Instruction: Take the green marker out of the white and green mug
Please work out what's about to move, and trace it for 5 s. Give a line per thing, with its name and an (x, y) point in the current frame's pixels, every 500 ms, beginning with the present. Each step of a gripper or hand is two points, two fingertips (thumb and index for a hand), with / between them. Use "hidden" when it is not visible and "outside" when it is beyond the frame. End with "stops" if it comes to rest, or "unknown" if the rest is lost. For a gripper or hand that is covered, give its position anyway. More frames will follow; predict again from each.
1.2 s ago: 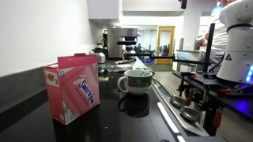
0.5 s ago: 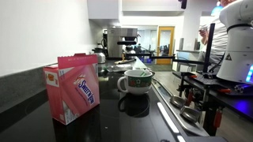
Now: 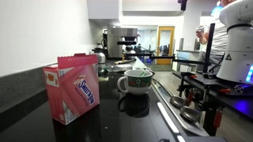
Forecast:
green marker: (138, 78) (138, 78) (138, 78) (138, 78) (138, 78) (138, 78) (137, 78) (136, 78) (134, 56) (131, 56) (127, 59)
human hand: (199, 31)/(196, 33) (192, 42)/(189, 44) (192, 49)/(189, 51) (196, 51)/(193, 54) (197, 52)/(193, 55) (196, 53)/(193, 56) (197, 53)/(194, 55) (197, 47)/(194, 49) (195, 43)/(192, 45) (193, 47)/(190, 49) (192, 53)/(189, 55)
gripper: (183, 10)/outside (168, 28)/(181, 23) (143, 47)/(151, 46) (140, 60)/(148, 62) (141, 68)/(148, 71) (139, 72)/(146, 75) (140, 76)/(144, 79) (139, 75)/(141, 76) (137, 55)/(139, 55) (130, 45)/(130, 45) (129, 58)/(129, 58)

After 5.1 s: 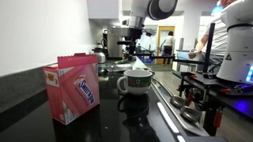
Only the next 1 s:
green marker: (127, 60) (128, 63) (129, 67)
human hand: (192, 53)/(189, 56) (191, 50)/(188, 52) (190, 47)/(187, 49)
gripper: (129, 59)/(130, 60) (129, 66)/(129, 67) (130, 68)/(129, 71)

